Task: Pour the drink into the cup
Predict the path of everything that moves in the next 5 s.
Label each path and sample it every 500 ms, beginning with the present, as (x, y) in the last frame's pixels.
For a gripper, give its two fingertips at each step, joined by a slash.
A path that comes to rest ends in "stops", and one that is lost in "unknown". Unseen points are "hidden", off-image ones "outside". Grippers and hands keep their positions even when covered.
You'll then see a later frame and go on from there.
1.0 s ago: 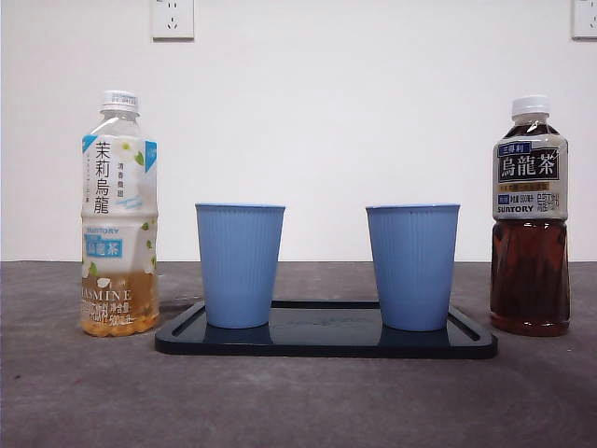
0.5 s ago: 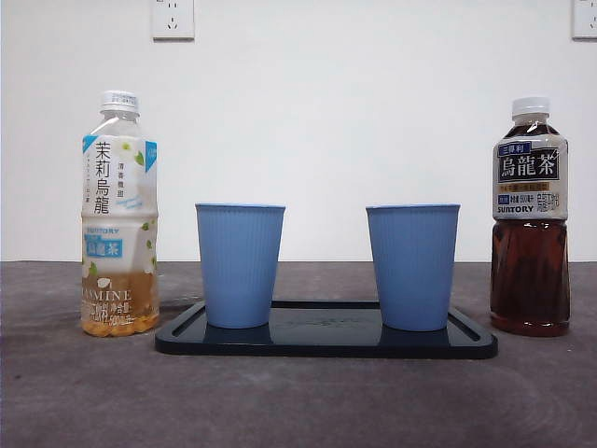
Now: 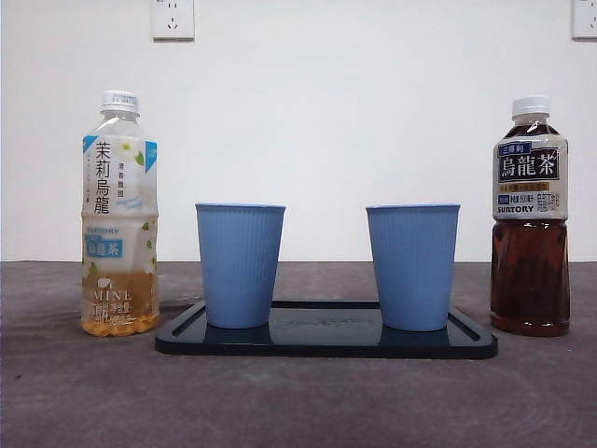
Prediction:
left gripper: outside outside outside outside outside (46, 13)/(45, 6) (48, 48)/(47, 39) stops
right gripper: outside outside outside outside (557, 10)/(562, 7) (537, 88)/(541, 83) (517, 163)/(550, 159) (501, 188)/(566, 191) (497, 211)/(566, 212) (487, 224)/(567, 223) (489, 226)/(568, 222)

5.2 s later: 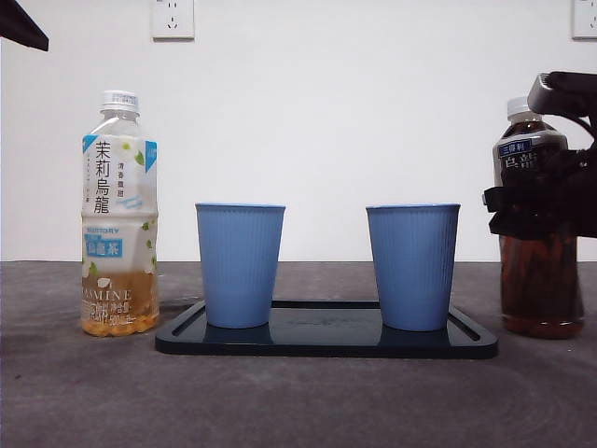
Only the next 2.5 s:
dark oolong tea bottle: (536, 221) (532, 151) (545, 97) (551, 98) (554, 103) (554, 103)
right gripper: (493, 226)/(568, 220) (507, 177)/(549, 132) (555, 141)/(551, 69) (564, 138)/(553, 68) (567, 140)/(550, 70) (570, 141)/(555, 71)

